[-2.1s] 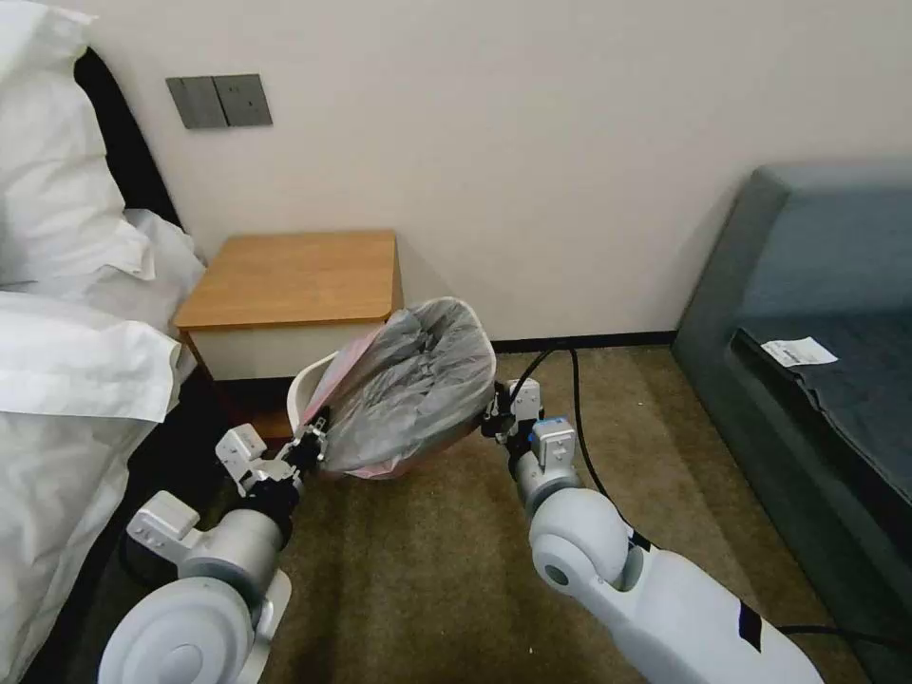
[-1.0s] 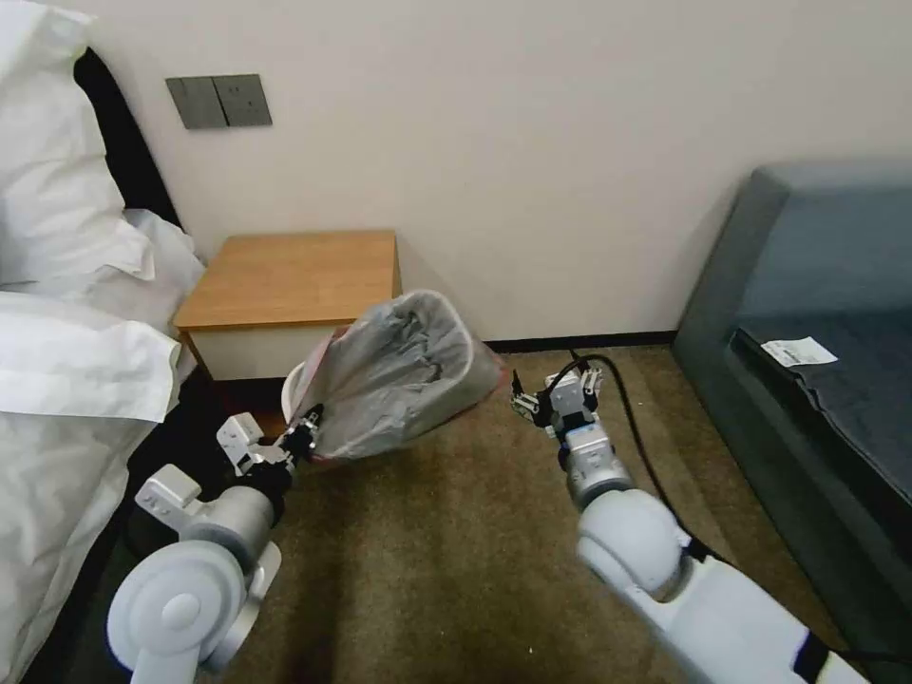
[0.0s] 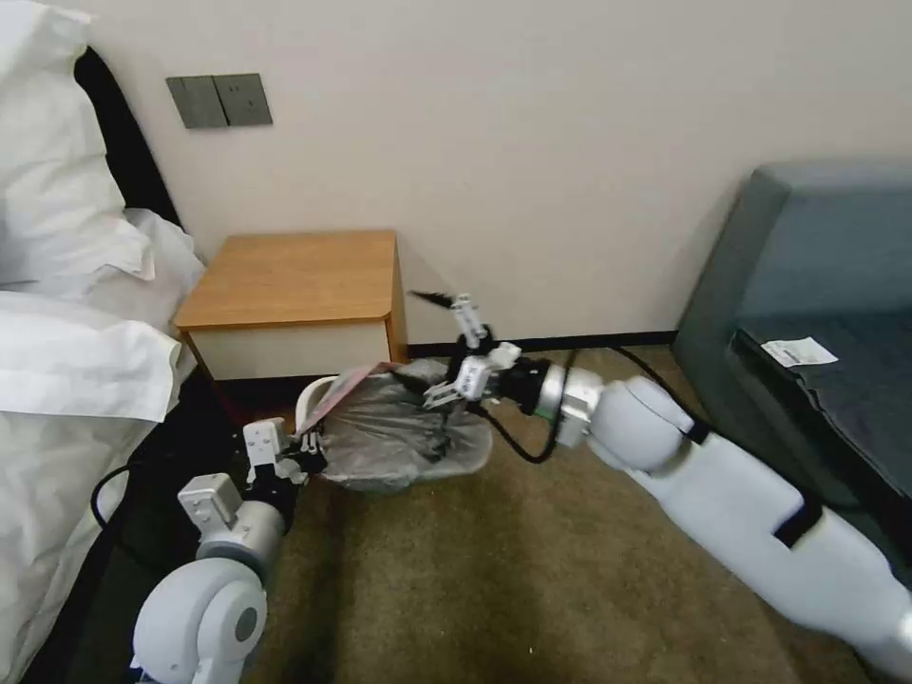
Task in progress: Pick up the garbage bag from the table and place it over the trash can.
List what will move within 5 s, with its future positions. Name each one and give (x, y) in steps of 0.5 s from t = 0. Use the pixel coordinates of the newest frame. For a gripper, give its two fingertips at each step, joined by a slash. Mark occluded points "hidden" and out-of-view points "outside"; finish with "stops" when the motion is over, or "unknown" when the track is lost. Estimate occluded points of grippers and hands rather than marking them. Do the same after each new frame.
gray plastic garbage bag: (400, 426) (405, 433) (403, 433) (405, 442) (394, 429) (390, 425) (394, 432) (390, 433) (375, 422) (360, 411) (359, 402)
white trash can: (395, 427) (400, 435) (397, 435) (399, 443) (388, 432) (386, 428) (394, 435) (390, 435) (376, 424) (362, 414) (361, 405)
robot's left gripper: (320, 410)/(323, 409) (323, 410)/(326, 410) (316, 410)/(319, 410) (320, 418)/(323, 417) (316, 420)/(320, 419) (318, 424)/(321, 424) (313, 421)/(315, 421) (319, 425)/(322, 425) (315, 420)/(318, 420) (280, 407)/(282, 407) (301, 417)/(303, 416)
robot's right gripper: (407, 297)/(387, 374) (337, 326)/(343, 403) (334, 335)/(346, 413) (335, 321)/(346, 396) (305, 305)/(318, 380) (297, 306)/(311, 381) (295, 322)/(308, 399) (281, 303)/(293, 382) (275, 294)/(289, 369) (316, 216)/(286, 291) (425, 265)/(358, 302)

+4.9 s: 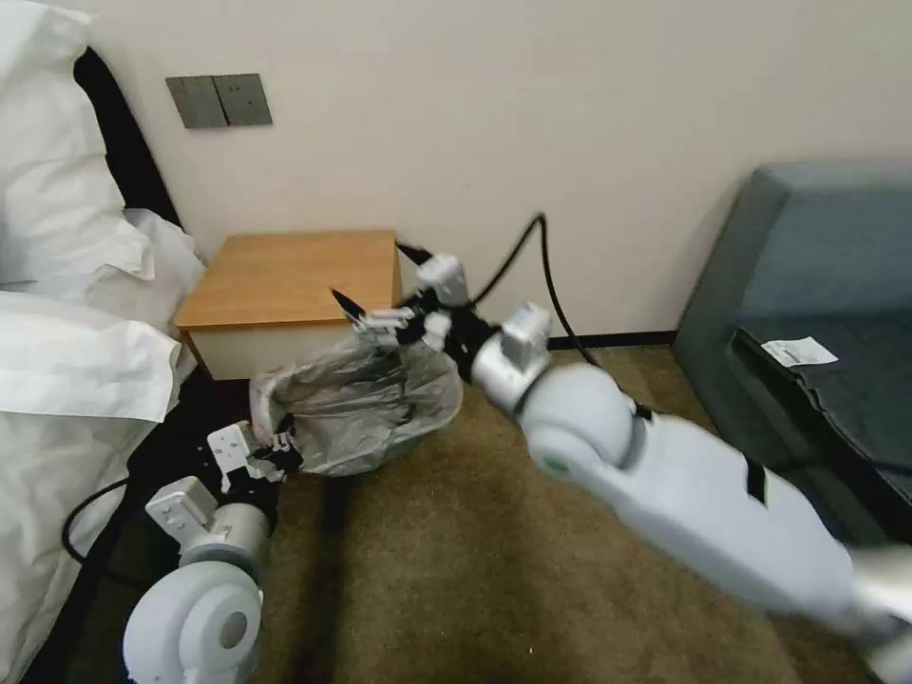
gray plastic garbage bag: (355, 403) (373, 396) (380, 393) (387, 386) (372, 390) (339, 412) (334, 420) (345, 433) (356, 445) (363, 453) (370, 462)
white trash can: (358, 406) (375, 399) (382, 395) (388, 389) (374, 393) (342, 415) (337, 423) (347, 436) (359, 448) (366, 456) (373, 465)
robot's left gripper: (289, 416)/(291, 415) (307, 422)/(308, 421) (308, 425)/(310, 424) (330, 418)/(331, 417) (318, 421)/(320, 420) (258, 394)/(260, 394) (256, 412)/(259, 411) (266, 423)/(269, 423) (293, 434)/(296, 434) (314, 441)/(317, 441) (288, 444)/(290, 444)
robot's right gripper: (404, 250)/(339, 292) (474, 275)/(405, 301) (513, 291)/(448, 307) (524, 295)/(463, 293) (534, 290)/(475, 283) (425, 342)/(385, 382) (362, 421)/(356, 429) (370, 432)/(370, 432) (374, 433)/(374, 433) (381, 426)/(381, 426) (365, 440)/(365, 440)

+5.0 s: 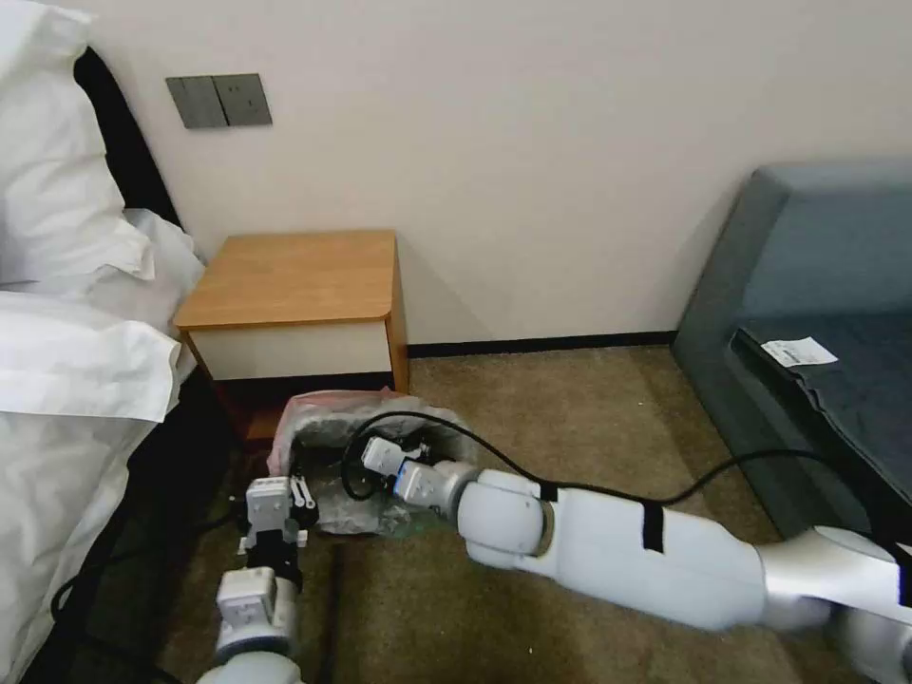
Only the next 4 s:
gray plastic garbage bag: (370, 462) (394, 486) (420, 518) (432, 534) stops
white trash can: (373, 465) (396, 490) (421, 522) (432, 538) stops
robot's left gripper: (288, 444)/(290, 444) (306, 476)/(308, 475) (354, 512)/(356, 511) (366, 523)/(368, 523) (355, 520)/(380, 514) (328, 509)/(384, 497) (271, 424)/(336, 418) (278, 429)/(333, 423) (278, 429)/(334, 423)
robot's right gripper: (365, 440)/(365, 440) (382, 420)/(382, 421) (431, 359)/(419, 367) (451, 384)/(406, 409) (460, 380)/(394, 418) (475, 372)/(408, 401) (576, 390)/(510, 397) (574, 409)/(510, 420) (574, 408)/(509, 418)

